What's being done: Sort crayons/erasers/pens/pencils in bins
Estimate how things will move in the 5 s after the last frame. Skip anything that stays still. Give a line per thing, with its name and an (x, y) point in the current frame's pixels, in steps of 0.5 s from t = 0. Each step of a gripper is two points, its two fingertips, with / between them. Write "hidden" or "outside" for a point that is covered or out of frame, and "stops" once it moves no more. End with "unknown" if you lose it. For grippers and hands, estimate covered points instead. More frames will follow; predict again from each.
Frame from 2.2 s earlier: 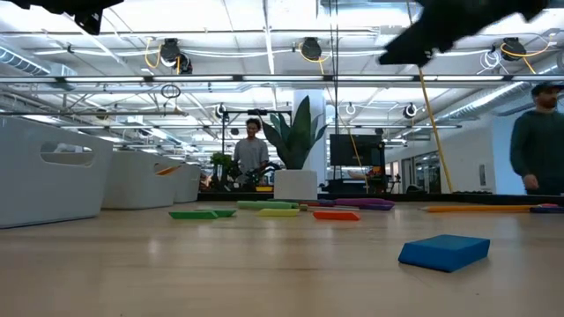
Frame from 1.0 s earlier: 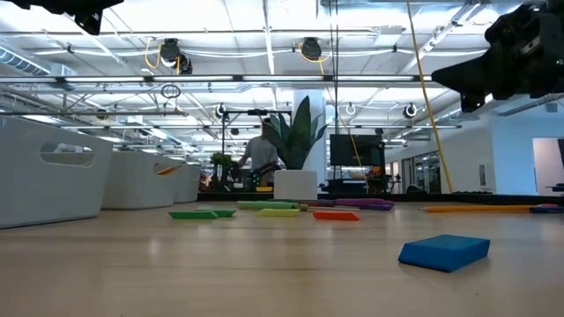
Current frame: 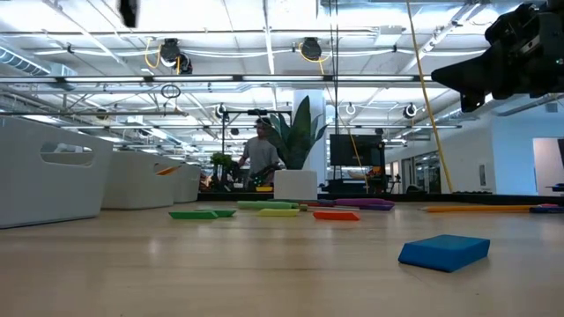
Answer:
red-handled scissors: (291, 203) (291, 203) (291, 203) (291, 203) (293, 203) (294, 203) (288, 203) (279, 203) (276, 203) (270, 196) (268, 194)
purple-handled scissors: (349, 203) (349, 203) (349, 203) (350, 203) (351, 203) (352, 203) (342, 203) (328, 203) stops
robot's left gripper: outside (262, 111)/(263, 110) (285, 177)/(292, 175) (287, 196)/(296, 198) (301, 170)/(305, 172) (309, 193)/(305, 197) (292, 194)/(289, 195) (319, 188)/(318, 192) (307, 201)/(307, 204) (298, 203)/(298, 204) (306, 125)/(306, 125)

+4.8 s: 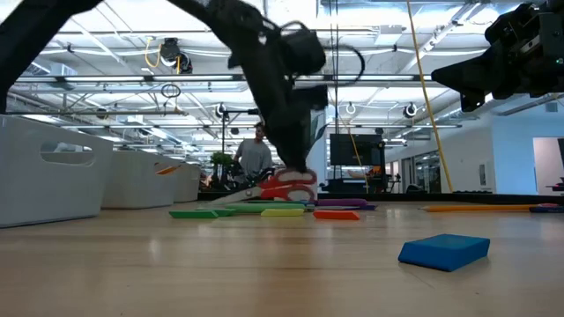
red-handled scissors: (271, 188) (263, 203) (263, 203) (263, 203) (260, 203) (202, 122) (130, 47) (53, 85) (7, 107) hidden hidden
robot's left gripper: (302, 170)/(302, 170) (292, 146)/(294, 145) (286, 194)/(291, 195) (293, 200)/(299, 201) (278, 206)/(279, 206) (276, 155)/(277, 155) (148, 52)/(148, 51) (0, 64)/outside (13, 153)/(11, 153) (75, 155)/(71, 153) (237, 57)/(249, 43)

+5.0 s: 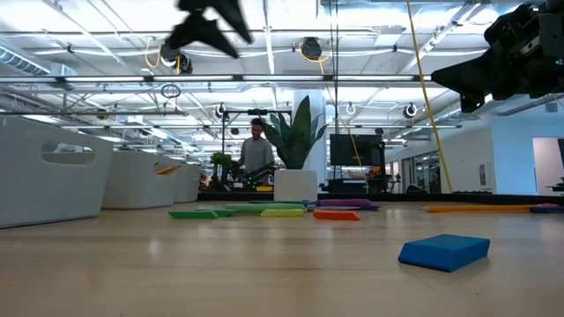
purple-handled scissors: (330, 203) (330, 203) (330, 203) (330, 203) (323, 203) (311, 200) (232, 128) (135, 38) hidden hidden hidden
robot's left gripper: (237, 57)/(249, 43) (323, 78)/(341, 59) (337, 153)/(353, 145) (322, 194)/(337, 192) (314, 206)/(324, 206) (312, 200)/(314, 201) (331, 104)/(332, 104) (202, 7)/(202, 7) (36, 77)/(36, 76) (53, 140)/(53, 140) (34, 141)/(28, 139)

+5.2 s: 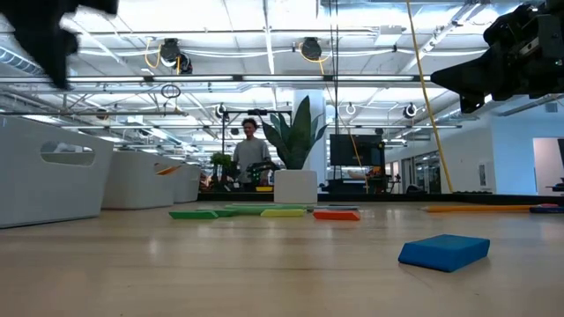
green-handled scissors: (281, 209) (281, 209) (281, 209) (281, 209) (280, 187) (226, 108) (36, 33) hidden hidden hidden hidden
robot's left gripper: (63, 92)/(56, 80) (197, 65)/(205, 49) (238, 165)/(253, 161) (240, 206)/(242, 210) (247, 207)/(247, 207) (216, 112)/(216, 112) outside outside outside (14, 23)/outside (186, 50)/(183, 32)

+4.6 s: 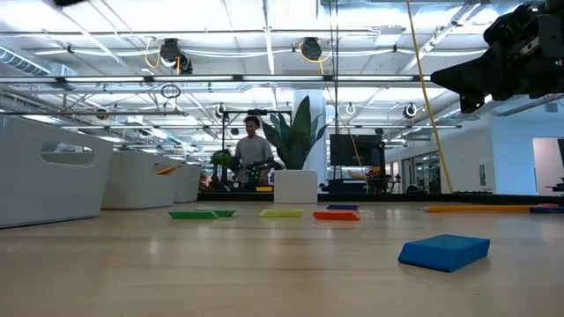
green eraser: (193, 215) (193, 215) (193, 215) (193, 215) (193, 215) (196, 214) (197, 201) (119, 82) hidden hidden hidden
robot's left gripper: outside (190, 95)/(188, 84) (189, 191)/(183, 194) (194, 196)/(185, 199) (183, 214)/(172, 218) (190, 215)/(187, 217) (189, 203)/(187, 204) (131, 116)/(127, 110) outside outside outside

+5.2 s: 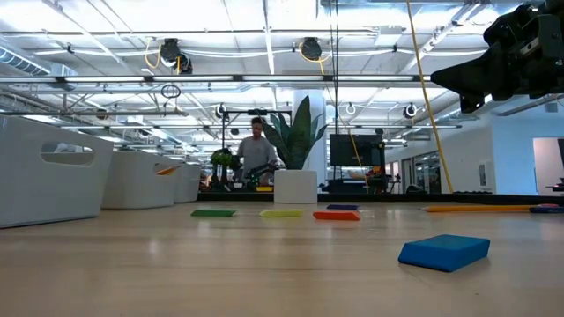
green eraser: (213, 213) (213, 213) (213, 213) (213, 213) (213, 213) (95, 50) hidden hidden hidden hidden hidden
robot's left gripper: outside (220, 32)/(204, 6) (235, 187)/(218, 185) (205, 219)/(193, 222) (206, 209)/(202, 210) (12, 34)/outside outside outside outside outside (292, 144)/(294, 133)

